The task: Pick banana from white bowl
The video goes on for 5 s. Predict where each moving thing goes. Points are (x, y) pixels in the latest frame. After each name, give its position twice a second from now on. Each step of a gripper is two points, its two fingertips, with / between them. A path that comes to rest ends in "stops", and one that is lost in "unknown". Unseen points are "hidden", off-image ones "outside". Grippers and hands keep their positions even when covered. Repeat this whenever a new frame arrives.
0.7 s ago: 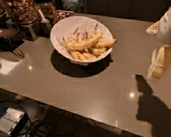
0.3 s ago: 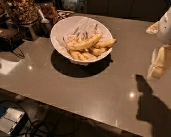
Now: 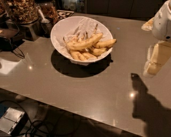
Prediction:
robot gripper: (148, 76)/(143, 28) (135, 67)/(124, 21) (123, 61)/(111, 18) (110, 56)/(99, 16) (99, 51)/(87, 16) (93, 48)/(84, 20) (90, 47)/(83, 24) (88, 46)/(83, 29) (88, 47)/(83, 32) (88, 49)/(83, 35) (88, 52)/(84, 39)

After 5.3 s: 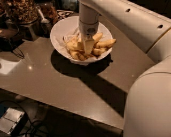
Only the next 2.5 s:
yellow banana: (84, 43) (85, 44) (87, 41) (91, 37) (96, 36) (100, 37)
robot gripper: (88, 54)/(84, 41) (88, 52)/(85, 42) (90, 49)/(88, 40) (93, 46)/(91, 35) (97, 47)/(95, 34) (101, 49)/(98, 34)

